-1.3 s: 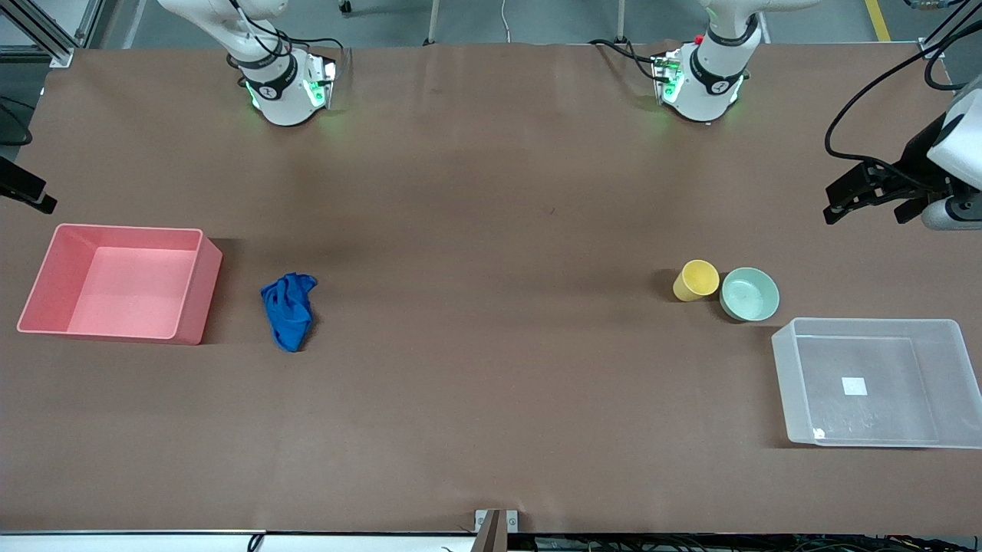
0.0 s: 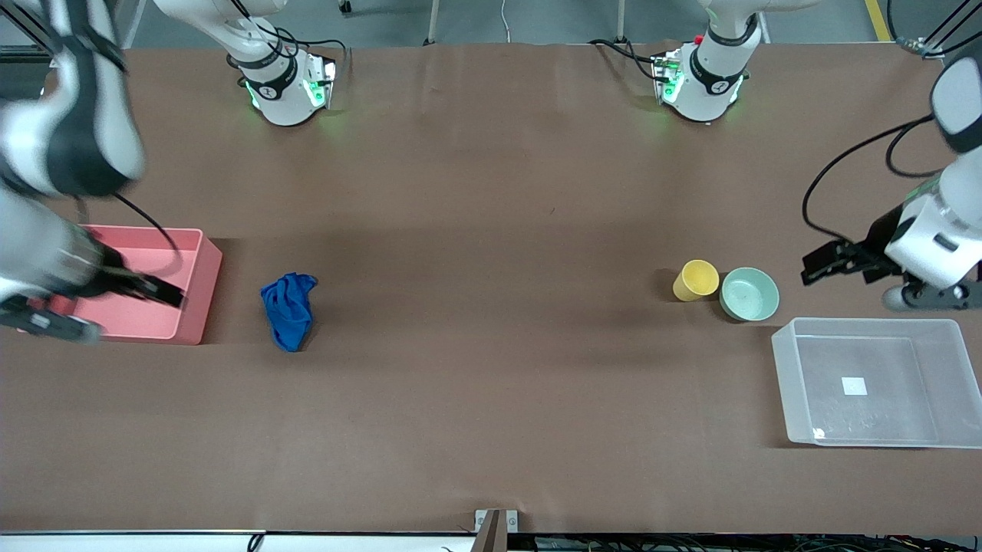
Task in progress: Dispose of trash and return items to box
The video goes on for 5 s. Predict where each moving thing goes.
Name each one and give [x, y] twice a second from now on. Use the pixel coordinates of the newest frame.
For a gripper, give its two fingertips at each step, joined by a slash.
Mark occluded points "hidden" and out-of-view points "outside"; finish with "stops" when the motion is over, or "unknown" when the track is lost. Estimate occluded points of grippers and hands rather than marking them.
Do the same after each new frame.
blue cloth: [289, 310] [289, 309] [289, 309] [290, 308] [278, 302] [245, 293] [134, 276] [130, 290] [151, 299] stops
green bowl: [749, 294] [749, 294] [749, 294] [749, 294] [749, 294] [748, 294] [744, 296] [757, 297] [825, 311] [874, 349] [874, 372]
robot's left gripper: [807, 281]/[862, 279] [794, 306]/[840, 303] [773, 295]/[814, 291] [768, 287]/[805, 284] [759, 292]/[790, 289] [755, 296]/[777, 294] [760, 297]/[762, 297] [777, 299]/[778, 299] [849, 310]/[851, 310] [906, 355]/[908, 355] [899, 378]/[901, 378]
robot's right gripper: [129, 291]/[181, 303] [223, 305]/[263, 318] [253, 309]/[291, 320] [274, 311]/[295, 318] [288, 309]/[290, 310] [219, 292]/[222, 293] [79, 268]/[83, 268] [98, 286]/[104, 286] [89, 306]/[128, 303] [113, 293]/[163, 296] [67, 244]/[125, 251]

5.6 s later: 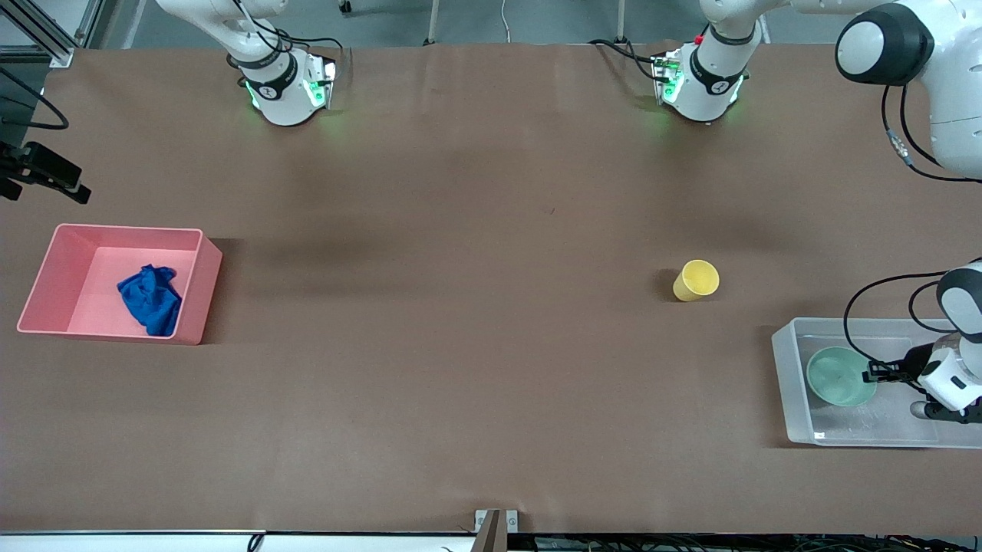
yellow cup: [697, 281] [697, 281] [697, 281] [697, 281] [697, 281] [697, 281] [698, 282] [731, 301] [791, 335] [851, 369] [855, 375]
robot's left gripper: [865, 378]/[870, 379] [879, 387]/[916, 389] [865, 346]/[915, 353] [769, 293]/[812, 298] [723, 278]/[760, 283] [702, 280]/[735, 285] [706, 284]/[714, 286] [717, 301]/[718, 301] [781, 331]/[782, 331] [867, 376]/[869, 376] [872, 376]/[874, 376]
robot's right gripper: [21, 194]/[85, 197] [2, 188]/[70, 191] stops

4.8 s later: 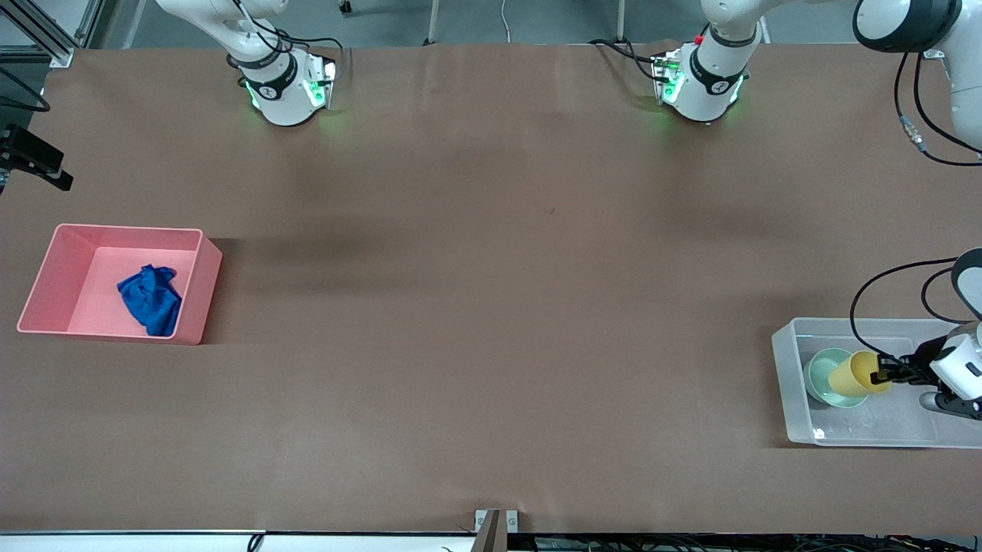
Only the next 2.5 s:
robot's left gripper: [874, 380]/[876, 380] [853, 378]/[873, 382] [851, 371]/[908, 381] [829, 283]/[891, 292] [864, 219]/[934, 228] [871, 199]/[938, 203]

